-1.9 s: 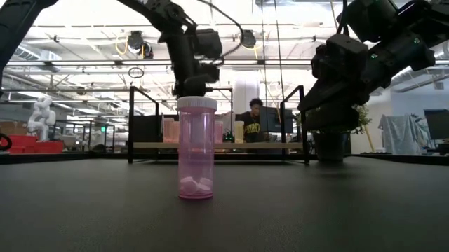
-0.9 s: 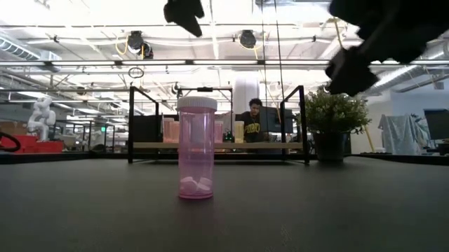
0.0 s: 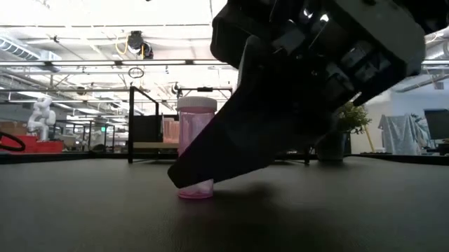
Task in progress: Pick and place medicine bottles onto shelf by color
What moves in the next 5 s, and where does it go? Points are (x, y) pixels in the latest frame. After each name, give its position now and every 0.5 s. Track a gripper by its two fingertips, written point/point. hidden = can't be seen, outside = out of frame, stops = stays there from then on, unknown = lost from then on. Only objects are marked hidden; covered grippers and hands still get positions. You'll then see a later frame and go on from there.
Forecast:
pink medicine bottle: (196, 148) (207, 145) (257, 39) (280, 2) (279, 4) (273, 7) (264, 25) (245, 52) (226, 104) (221, 122) (219, 128)
left gripper: outside outside outside outside (262, 2)/(272, 0) (265, 1)/(273, 0) (260, 16)/(271, 8) (243, 45)/(252, 39) (224, 95)/(232, 93) (220, 112)/(227, 109) (218, 118)/(226, 116)
right gripper: (172, 178)/(191, 172) (187, 180)/(199, 174) (247, 38)/(257, 48) (272, 0)/(274, 14) (271, 0)/(273, 16) (266, 1)/(270, 17) (270, 26)/(273, 42) (297, 33)/(301, 45) (329, 47)/(334, 59) (333, 53)/(337, 65) (329, 54)/(333, 65)

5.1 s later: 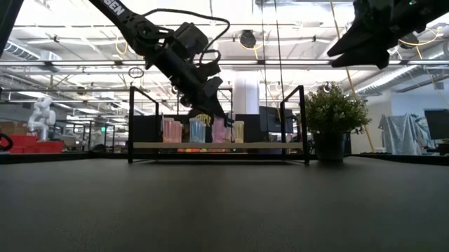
yellow medicine bottle: hidden hidden hidden hidden hidden hidden hidden hidden hidden (56, 141) (140, 110)
left gripper: (217, 119)/(226, 117) (217, 124)/(229, 122) (217, 124)/(229, 122) (220, 98)/(229, 96) (188, 42)/(191, 29) (118, 10)/(119, 0) outside outside outside outside outside
right gripper: (328, 54)/(331, 65) (326, 54)/(330, 65) (326, 53)/(330, 65) (323, 40)/(324, 56) (270, 20)/(268, 45) (178, 0)/(181, 30) (50, 13)/(69, 38) (32, 76)/(49, 89) (14, 140)/(29, 141) (39, 164)/(52, 159) (127, 128)/(137, 128)

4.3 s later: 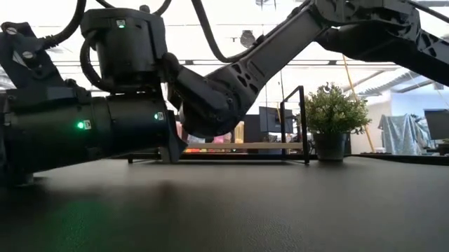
yellow medicine bottle: (22, 153) (107, 123) (191, 92) (275, 62) (305, 60) (314, 66) (312, 70) (312, 70) (309, 71) (265, 96) (238, 117)
left gripper: outside outside outside outside (298, 40)/(312, 19) (302, 55)/(315, 40) (302, 69)/(314, 55) (302, 65)/(316, 54) (299, 67)/(311, 57) (259, 90)/(269, 85) (237, 109)/(244, 107)
right gripper: (4, 178)/(18, 172) (92, 142)/(103, 141) (180, 106)/(189, 110) (269, 70)/(274, 79) (301, 73)/(306, 79) (311, 78)/(315, 84) (309, 80)/(314, 86) (309, 80)/(314, 86) (308, 81)/(311, 88) stops

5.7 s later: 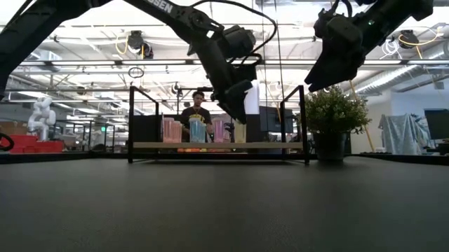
left gripper: (240, 123)/(246, 122) (239, 122)/(248, 122) (240, 102)/(251, 99) (200, 79)/(207, 75) (159, 55)/(162, 52) (124, 39)/(124, 36) (115, 50)/(115, 46) (116, 55)/(116, 52) (116, 62)/(115, 58) stops
right gripper: (304, 82)/(309, 90) (304, 82)/(309, 90) (307, 57)/(309, 70) (328, 39)/(331, 49) (349, 21)/(352, 27) (362, 12)/(366, 15) (350, 36)/(352, 39) (348, 50)/(351, 53) (342, 65)/(344, 68) stops

